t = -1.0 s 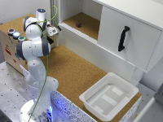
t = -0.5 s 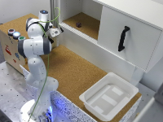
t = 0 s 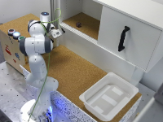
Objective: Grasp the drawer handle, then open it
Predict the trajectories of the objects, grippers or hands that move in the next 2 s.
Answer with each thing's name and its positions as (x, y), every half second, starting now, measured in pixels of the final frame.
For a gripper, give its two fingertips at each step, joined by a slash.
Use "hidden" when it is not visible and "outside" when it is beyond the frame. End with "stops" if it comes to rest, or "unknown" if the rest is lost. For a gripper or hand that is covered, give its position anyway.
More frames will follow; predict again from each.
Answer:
wooden drawer with black handle: (39, 45) (39, 45) (40, 46) (43, 48) (46, 49)
gripper: (49, 39)/(44, 42) (48, 41)/(48, 41) (50, 42)/(50, 42) (53, 43)/(53, 43) (57, 44)/(57, 44)

